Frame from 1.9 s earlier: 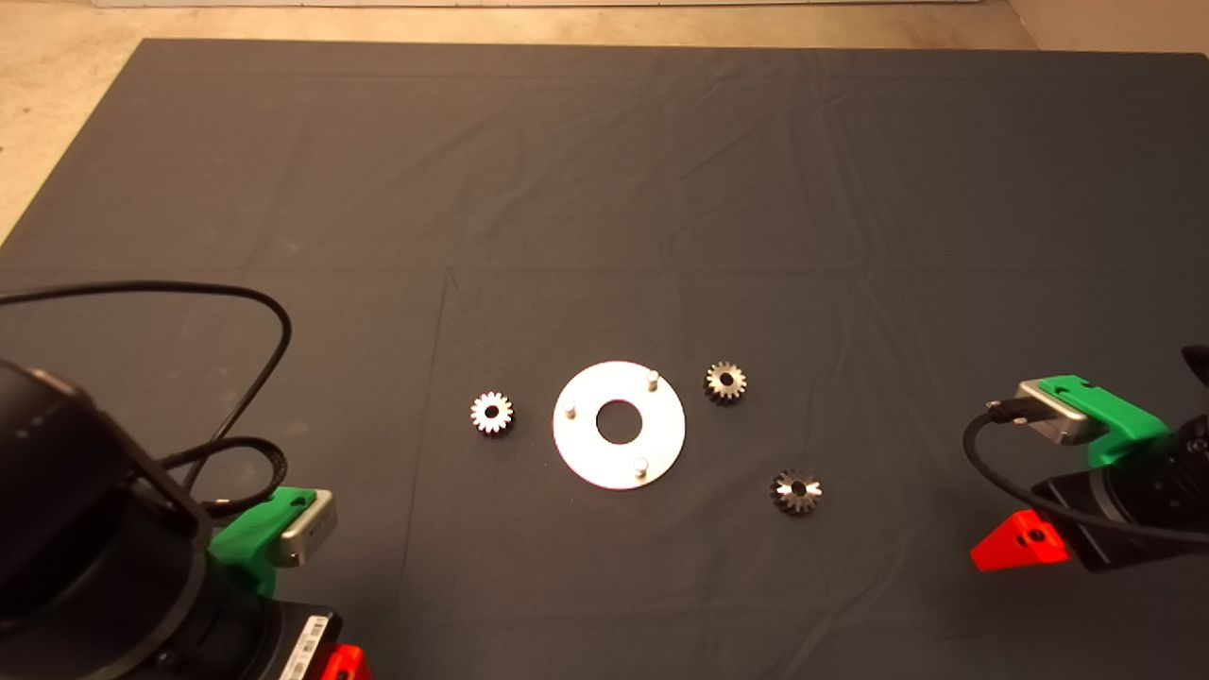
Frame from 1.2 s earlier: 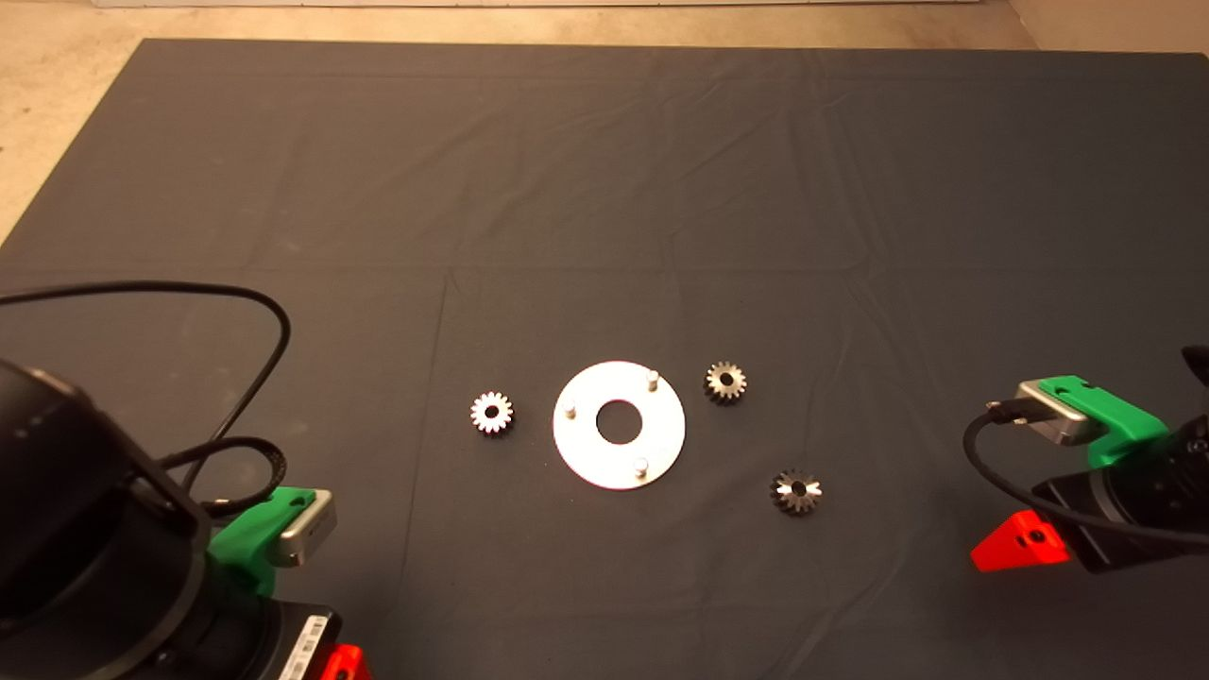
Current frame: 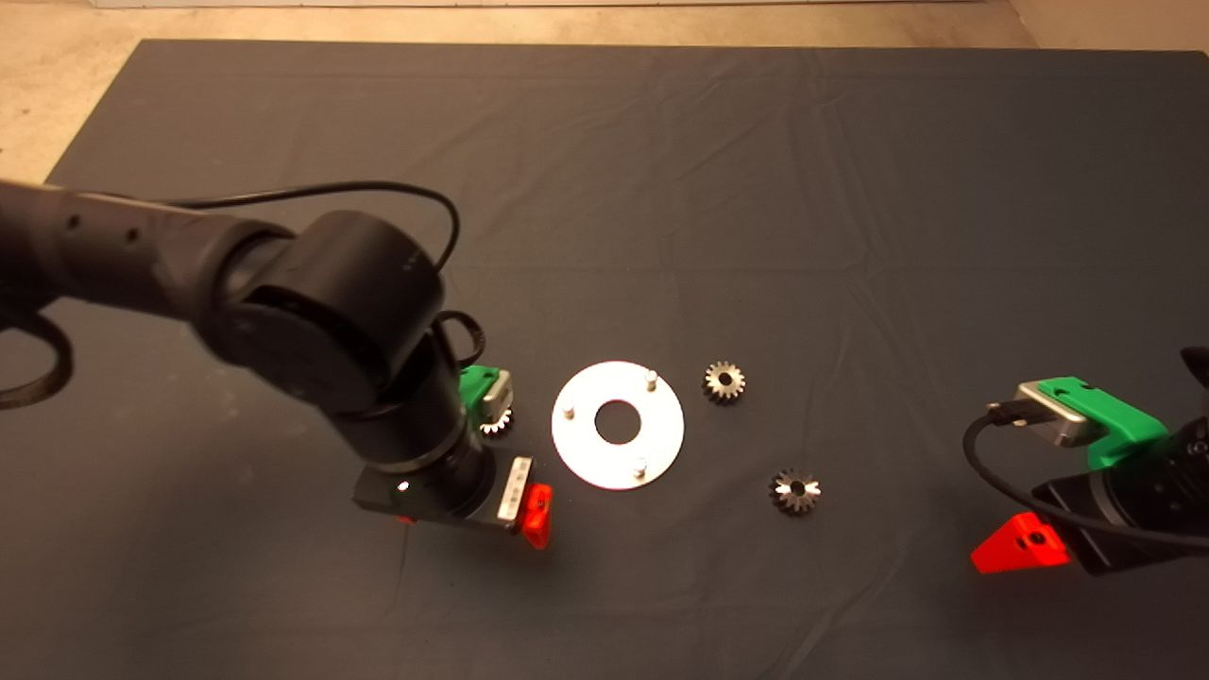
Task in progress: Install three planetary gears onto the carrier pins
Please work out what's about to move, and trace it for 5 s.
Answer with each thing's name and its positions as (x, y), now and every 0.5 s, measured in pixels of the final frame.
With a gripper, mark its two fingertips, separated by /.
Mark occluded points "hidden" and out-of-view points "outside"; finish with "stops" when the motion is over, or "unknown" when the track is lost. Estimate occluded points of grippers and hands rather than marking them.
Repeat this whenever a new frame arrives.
robot's left gripper: (419, 527)/(531, 540) (456, 465)/(558, 465) (449, 423)/(545, 412) (446, 424)/(537, 412) (443, 435)/(532, 428) (442, 431)/(530, 427) (448, 430)/(533, 428) (459, 428)/(538, 425) (460, 421)/(530, 420) (460, 422)/(530, 421) (465, 435)/(530, 435)
robot's right gripper: (988, 566)/(1095, 547) (982, 569)/(1087, 547) (981, 573)/(1086, 550) (982, 577)/(1086, 552) (981, 579)/(1085, 554) (975, 581)/(1077, 553) (972, 582)/(1072, 552) stops

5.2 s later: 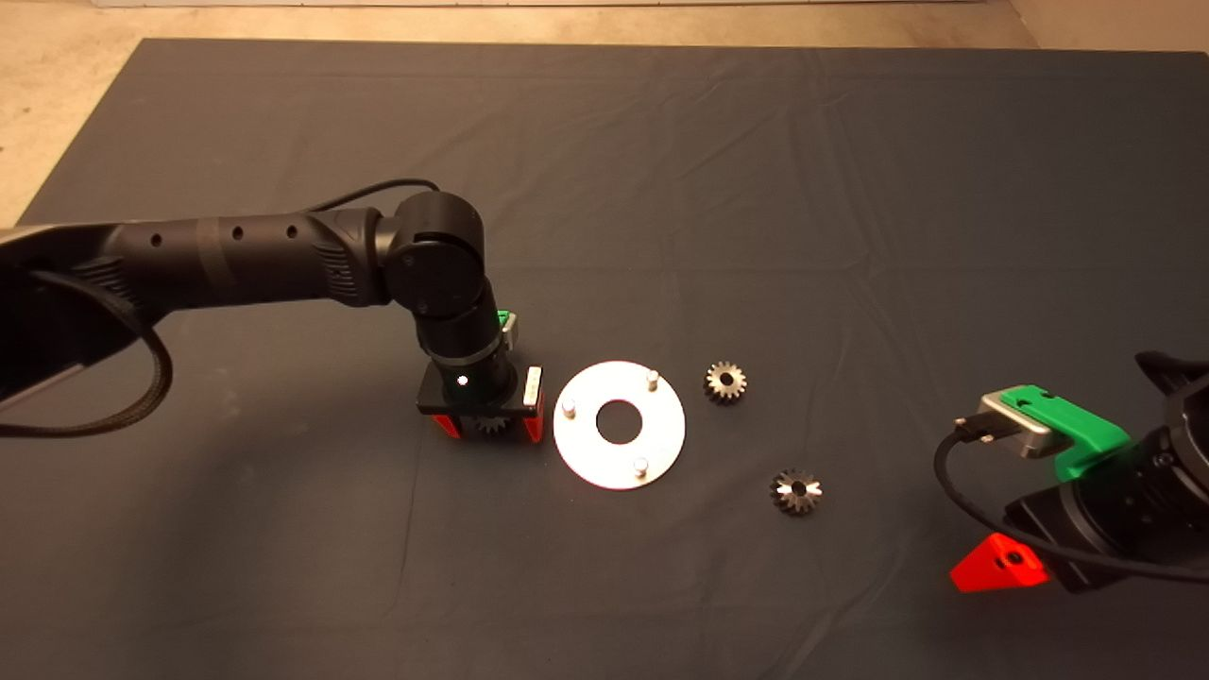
robot's left gripper: (467, 437)/(531, 436) (468, 430)/(531, 429) (471, 427)/(529, 428) (475, 425)/(529, 427) (480, 408)/(530, 409) stops

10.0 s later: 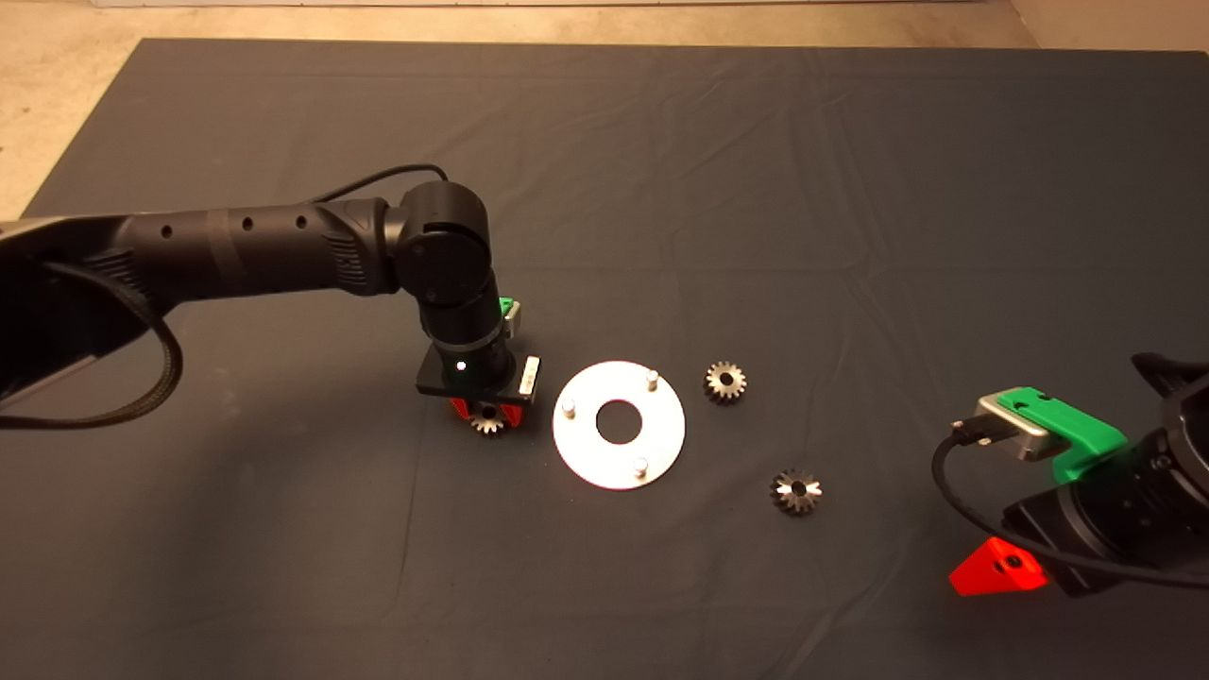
small silver gear: (487, 414) (487, 404) (513, 384) (537, 386) (549, 391) (553, 397) (555, 402) (561, 402) stops
robot's left gripper: (479, 420)/(508, 422) (479, 405)/(509, 407) (511, 381)/(541, 384) (529, 389)/(559, 390) (544, 393)/(575, 394) (544, 404)/(574, 404) (544, 406)/(575, 407) (548, 405)/(579, 405) stops

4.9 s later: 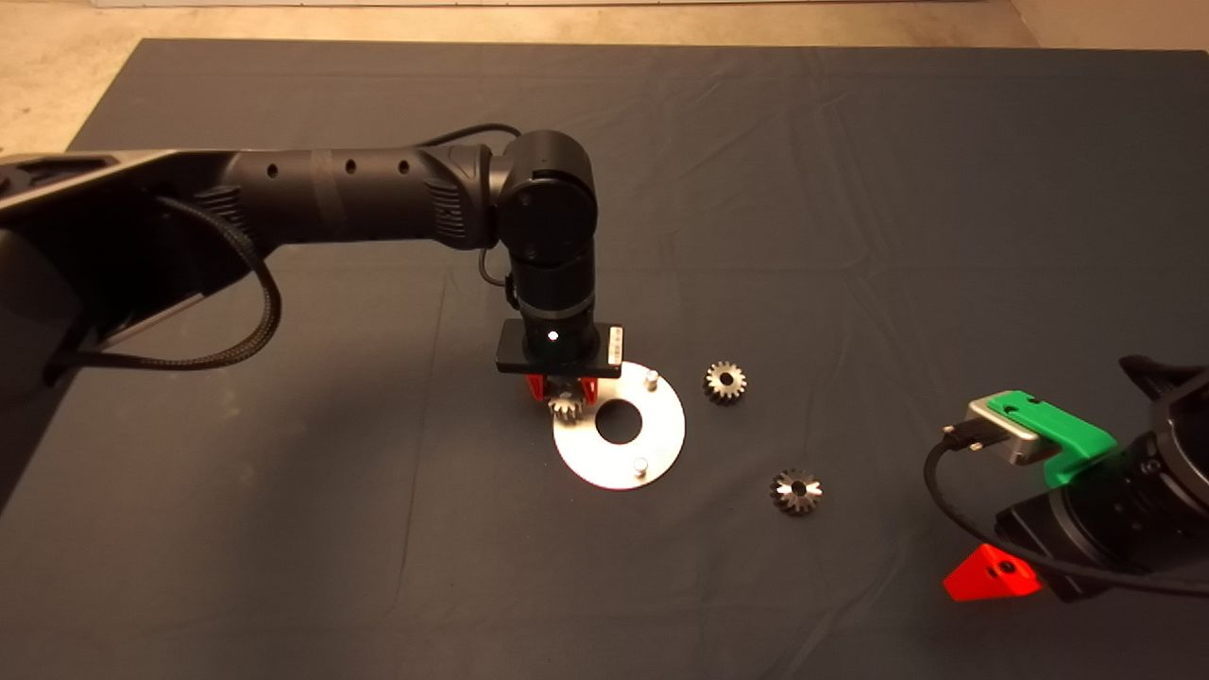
robot's left gripper: (555, 402)/(585, 402) (556, 408)/(586, 408) (556, 414)/(586, 414) (552, 414)/(586, 414) (541, 412)/(587, 413) (489, 390)/(548, 390) (398, 438)/(471, 439) (313, 497)/(394, 499) (258, 550)/(345, 550) (248, 560)/(337, 559) (242, 563)/(332, 561)
robot's right gripper: (961, 592)/(1058, 556) (961, 592)/(1058, 556) (961, 592)/(1058, 556) (961, 592)/(1058, 556) (961, 592)/(1058, 556) (960, 592)/(1057, 555) (959, 592)/(1055, 554) (911, 540)/(981, 486) (831, 472)/(887, 421) (763, 449)/(803, 391) (739, 434)/(771, 373)

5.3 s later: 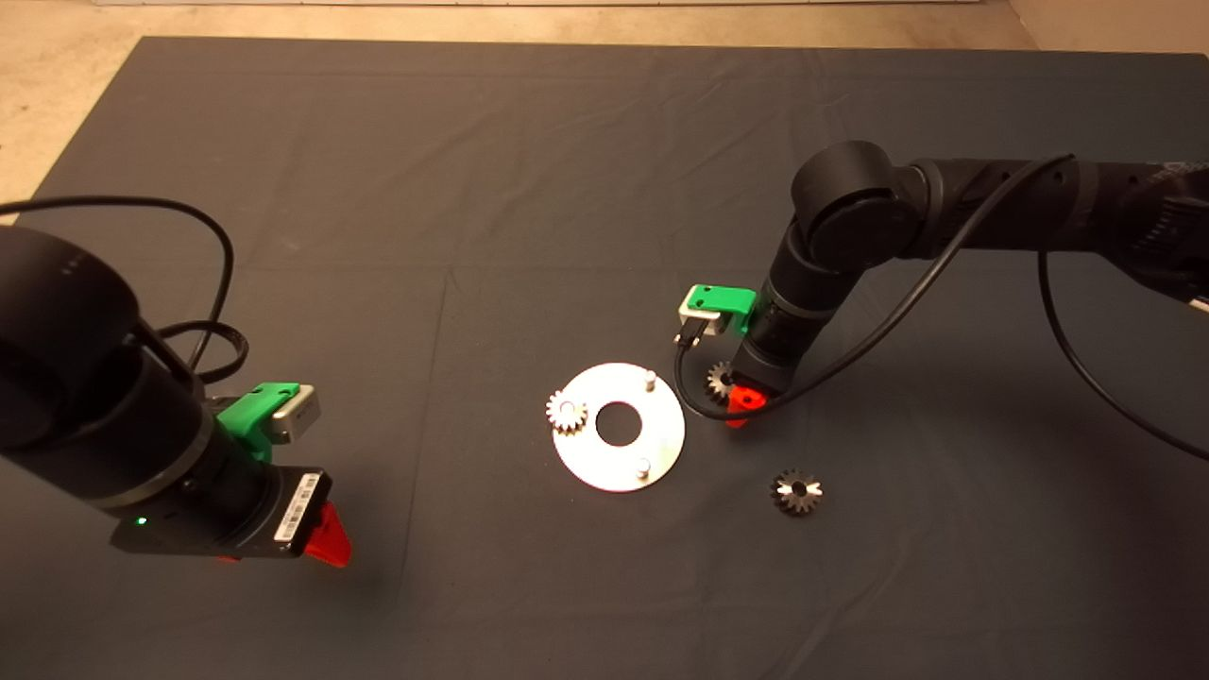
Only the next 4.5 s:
robot's right gripper: (735, 418)/(763, 355) (734, 413)/(762, 349) (732, 422)/(759, 357) (732, 423)/(758, 357) (731, 437)/(754, 370) (731, 431)/(751, 374) stops

